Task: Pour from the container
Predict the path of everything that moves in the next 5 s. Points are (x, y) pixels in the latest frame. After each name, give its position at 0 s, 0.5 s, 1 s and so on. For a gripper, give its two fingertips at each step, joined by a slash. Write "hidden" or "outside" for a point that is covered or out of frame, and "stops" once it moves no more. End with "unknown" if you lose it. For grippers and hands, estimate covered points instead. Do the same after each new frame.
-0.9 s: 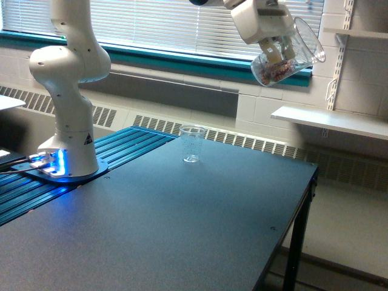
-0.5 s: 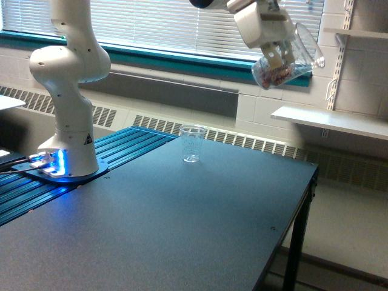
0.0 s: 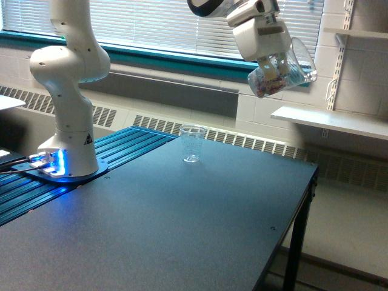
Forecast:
clear plastic container: (283, 70) (283, 67) (267, 70) (250, 73) (226, 80) (204, 87) (188, 92) (178, 97) (170, 102) (171, 104) (174, 105)
small colorful candies: (270, 87) (270, 84) (256, 83) (240, 84) (217, 89) (195, 94) (179, 98) (170, 102) (162, 105) (166, 107) (173, 111)
gripper: (279, 79)/(280, 79) (278, 76)/(279, 75) (271, 73)/(272, 72) (248, 77)/(248, 77) (225, 80)/(225, 79) (201, 92)/(202, 91) (183, 93)/(184, 92) (173, 97)/(174, 97) (168, 103)/(168, 102) (169, 104)/(169, 103) (171, 105)/(172, 104)

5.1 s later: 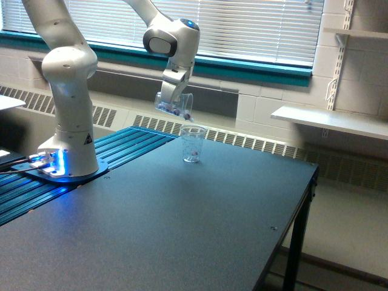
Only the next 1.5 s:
small colorful candies: (175, 112) (181, 126) (188, 141) (194, 155)

